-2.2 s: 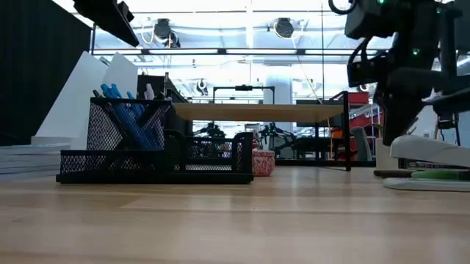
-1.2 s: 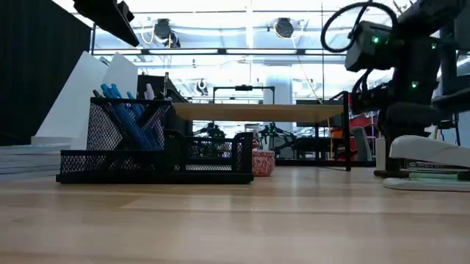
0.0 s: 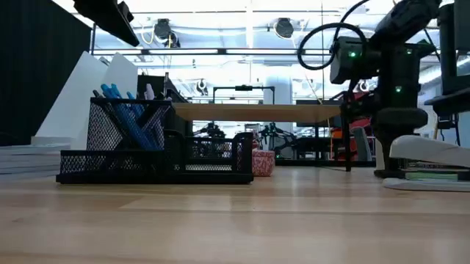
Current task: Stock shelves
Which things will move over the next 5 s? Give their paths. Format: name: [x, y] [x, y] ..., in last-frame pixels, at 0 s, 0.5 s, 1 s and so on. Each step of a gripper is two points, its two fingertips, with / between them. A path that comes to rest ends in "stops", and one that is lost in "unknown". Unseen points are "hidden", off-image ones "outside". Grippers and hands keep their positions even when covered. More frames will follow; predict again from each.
red and black scissors: [413, 174] [355, 130] [297, 86] [233, 63] [169, 41] [165, 74] [163, 89] stops
right gripper: [393, 176]/[389, 173] [334, 122]/[331, 118] [276, 69]/[273, 64] [221, 40]/[220, 34] [166, 10]/[166, 5] [156, 45]/[158, 39] [153, 63]/[156, 56] [170, 65]/[173, 53] [261, 61]/[256, 48] [385, 110]/[381, 104] [420, 149]/[409, 142]

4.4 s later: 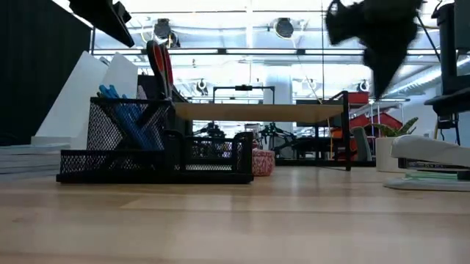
green scissors: [451, 175] [451, 175] [451, 175] [451, 175] [450, 175] [427, 165] [393, 150] [339, 144] [339, 176] stops
right gripper: [378, 102]/[375, 97] [413, 141]/[403, 134] [440, 174]/[426, 168] [439, 177]/[430, 173] [434, 176]/[428, 172] [410, 163]/[405, 158] [374, 140]/[369, 136] [307, 75]/[303, 70] [275, 56]/[272, 50] [285, 94]/[281, 89] [298, 145]/[292, 140]

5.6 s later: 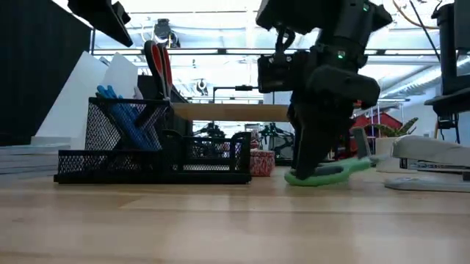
red and black scissors: [161, 89] [161, 89] [161, 89] [161, 89] [161, 89] [161, 89] [161, 89] [161, 89] [160, 89] [155, 92] [151, 95]
green scissors: [340, 169] [338, 169] [334, 175] [337, 177] [338, 177] [330, 175] [271, 98] [211, 44] [164, 34] [164, 58] [164, 81]
right gripper: [301, 180]/[293, 172] [297, 179]/[290, 172] [302, 167]/[295, 161] [316, 178]/[305, 172] [314, 181]/[305, 174] [303, 179]/[297, 172] [250, 86]/[246, 80] [200, 21]/[198, 17] [160, 7]/[160, 5] [154, 33]/[156, 29] [149, 59]/[152, 54]

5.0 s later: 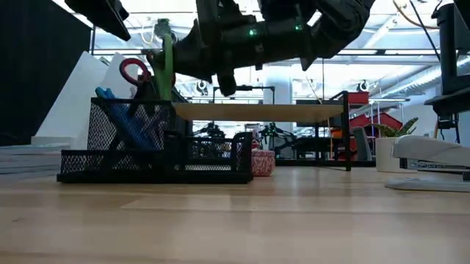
red and black scissors: [151, 95] [148, 95] [148, 95] [148, 95] [147, 95] [147, 95] [146, 95] [146, 94] [145, 94] [143, 94] [137, 93]
green scissors: [164, 81] [162, 81] [162, 81] [162, 81] [161, 81] [161, 81] [161, 81] [161, 81] [162, 81] [159, 81] [155, 81]
round tub of pink paper clips: [259, 163] [259, 163] [259, 163] [259, 163] [262, 158] [239, 112] [219, 104] [214, 139] [211, 159] [209, 157] [201, 151]
left gripper: [127, 41]/[131, 37] [128, 41]/[131, 37] [128, 40]/[132, 37] [129, 40]/[133, 36] [135, 35]/[138, 31] stops
right gripper: [149, 59]/[152, 54] [221, 89]/[212, 80] [261, 131]/[257, 127] [252, 166]/[251, 160] [256, 172]/[258, 164] [228, 121]/[232, 113] [209, 104]/[215, 97] [208, 129]/[217, 125] [200, 133]/[211, 132] [183, 130]/[195, 128] [173, 154]/[185, 150]

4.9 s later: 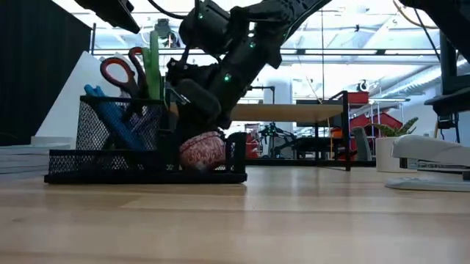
red and black scissors: [137, 93] [137, 93] [135, 96] [137, 92] [151, 92] [147, 94] [146, 93] [145, 87] [144, 78] [162, 48] [205, 20]
green scissors: [155, 81] [155, 81] [151, 81] [151, 78] [165, 80] [163, 80] [161, 80] [159, 74] [156, 65] [173, 35] [213, 9]
round tub of pink paper clips: [203, 152] [194, 147] [195, 158] [194, 156] [195, 158] [195, 158] [194, 158] [195, 150] [197, 135] [219, 91] [254, 51]
black mesh desk organizer with pens: [145, 148] [145, 148] [142, 147] [144, 147] [153, 149] [153, 149] [150, 149] [150, 141] [154, 129] [177, 92] [219, 57]
left gripper: [137, 34]/[140, 29] [138, 34]/[141, 29] [138, 34]/[141, 29] [138, 34]/[141, 29] [137, 34]/[140, 29] [137, 34]/[140, 29] [137, 34]/[140, 29] [137, 34]/[140, 29] [137, 33]/[141, 29] [134, 22]/[137, 17] [131, 11]/[134, 7]
right gripper: [170, 154]/[183, 150] [181, 154]/[192, 150] [183, 155]/[192, 152] [181, 147]/[188, 145] [185, 135]/[192, 132] [184, 134]/[192, 131] [178, 151]/[184, 149] [178, 151]/[184, 148] [183, 138]/[188, 136] [206, 97]/[211, 94] [242, 57]/[246, 54]

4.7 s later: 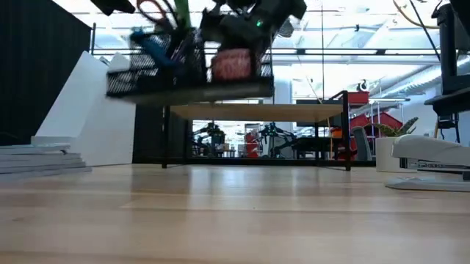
red and black scissors: [174, 31] [226, 13] [257, 39] [264, 59] [269, 65] [271, 69] stops
green scissors: [184, 18] [231, 3] [265, 31] [274, 53] [279, 59] [280, 64] [280, 66] stops
round tub of pink paper clips: [233, 65] [268, 42] [293, 66] [302, 87] [311, 95] stops
black mesh desk organizer with pens: [191, 71] [238, 47] [270, 67] [280, 87] [288, 92] stops
left gripper: [132, 14]/[135, 9] [131, 10]/[134, 5] [133, 11]/[136, 7] [138, 7]/[141, 2] [140, 10]/[143, 6] [142, 13]/[144, 8] [146, 10]/[148, 6] [150, 6]/[152, 2] [171, 18]/[173, 13] [209, 58]/[212, 53] [231, 95]/[235, 92]
right gripper: [220, 72]/[225, 69] [256, 47]/[261, 45] [283, 70]/[286, 67] [291, 89]/[295, 87] [297, 96]/[300, 94] [297, 97]/[302, 95] [297, 83]/[302, 81] [297, 65]/[302, 64] [306, 57]/[306, 55] [325, 69]/[325, 66] [342, 87]/[350, 88]

